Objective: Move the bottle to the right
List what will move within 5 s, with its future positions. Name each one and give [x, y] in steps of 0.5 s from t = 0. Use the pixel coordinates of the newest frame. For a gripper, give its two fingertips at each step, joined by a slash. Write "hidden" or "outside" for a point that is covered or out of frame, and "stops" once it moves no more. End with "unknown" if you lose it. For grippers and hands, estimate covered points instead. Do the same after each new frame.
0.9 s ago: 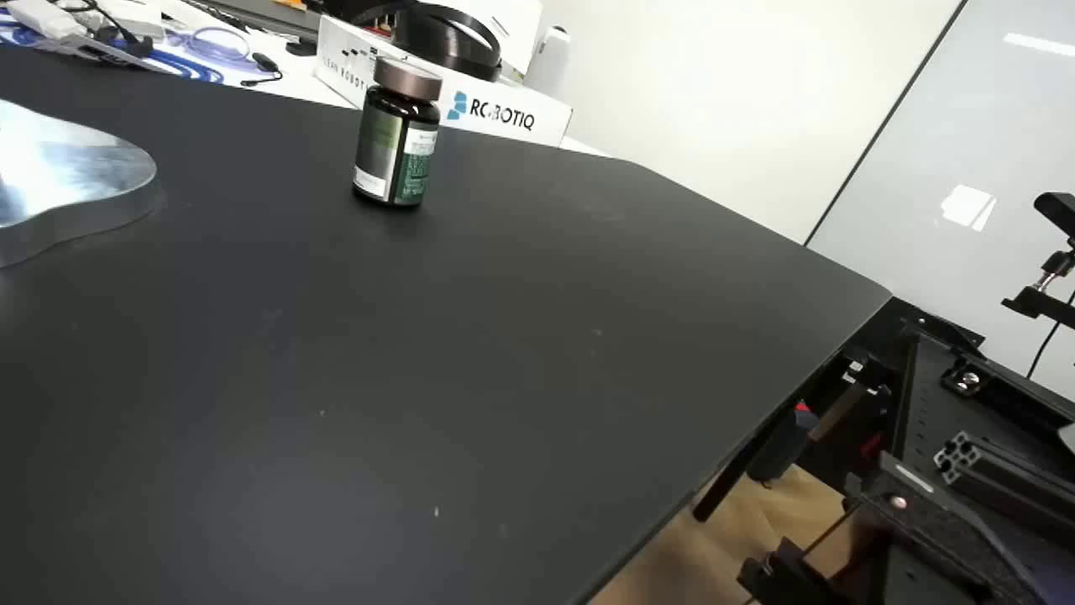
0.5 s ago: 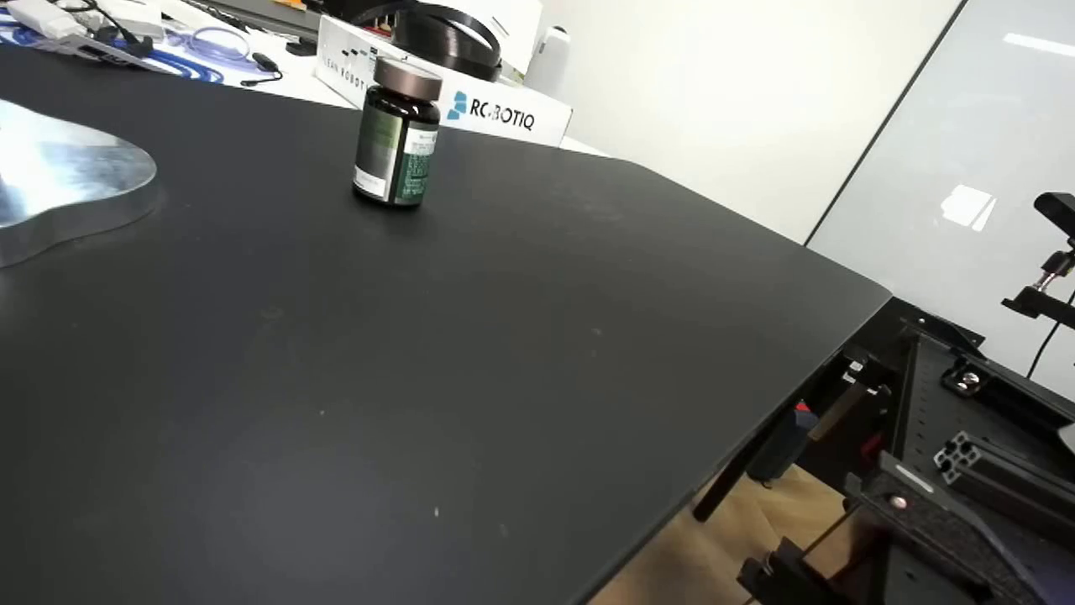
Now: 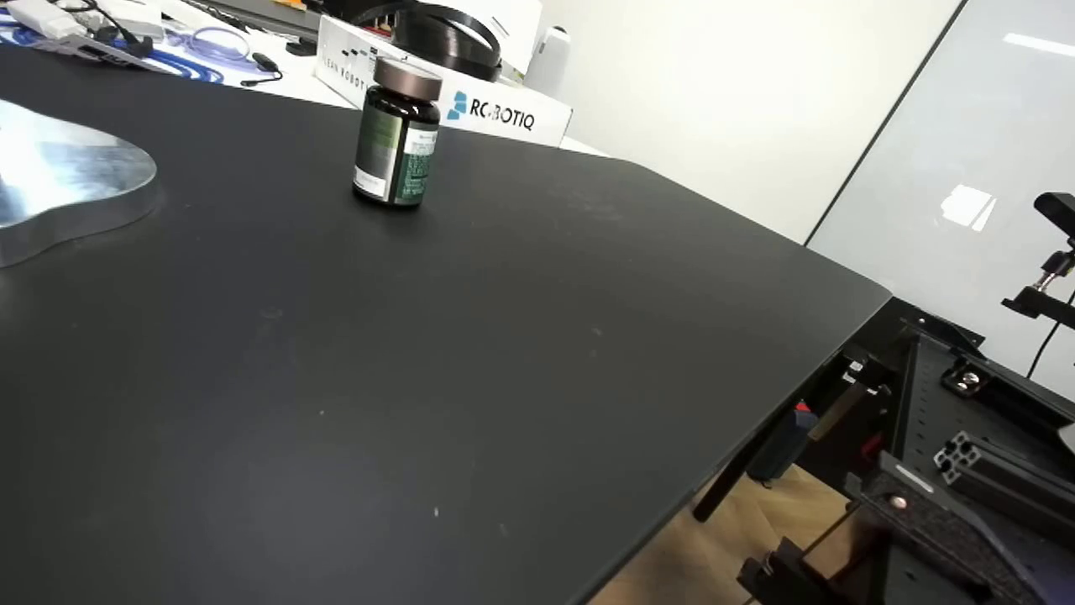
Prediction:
black robot gripper: outside outside outside outside outside outside [403, 47]/[435, 57] [397, 72]/[432, 65] [385, 66]/[413, 62] [388, 67]/[419, 65] [391, 69]/[425, 67]

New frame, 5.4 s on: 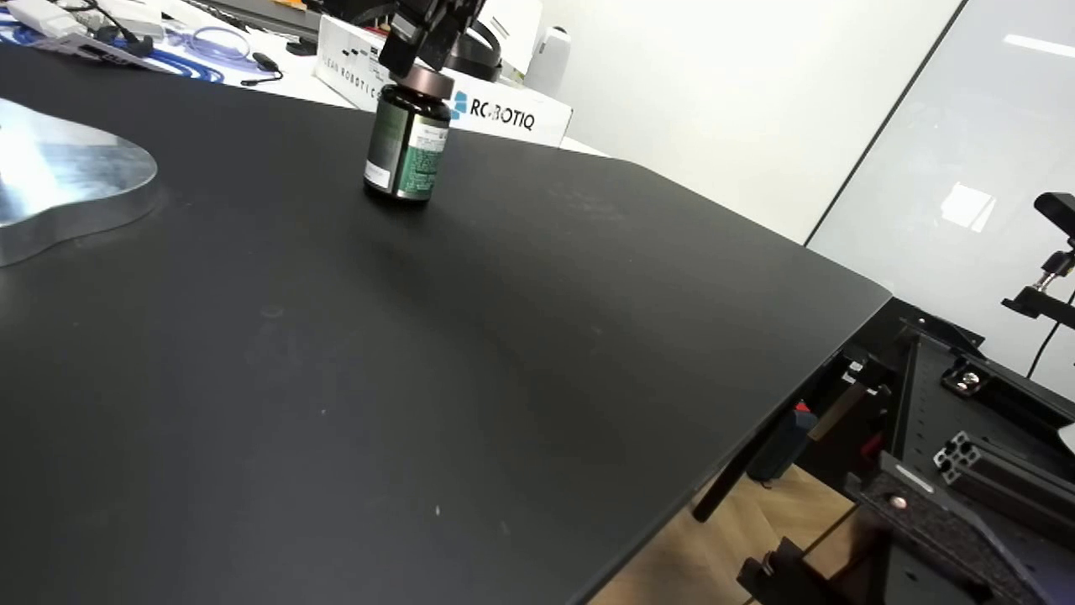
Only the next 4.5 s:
dark bottle with green label: [410, 133] [414, 136] [411, 128] [400, 68] [512, 8] [703, 115] [721, 181] [716, 205] [709, 221] [706, 223]
black robot gripper: [393, 71]/[430, 69] [406, 84]/[437, 77] [408, 83]/[437, 74] [400, 17]/[430, 13] outside [737, 76]/[747, 60] [732, 148]/[742, 133] [726, 174]/[736, 160] [718, 190]/[732, 178] [712, 125]/[732, 123]

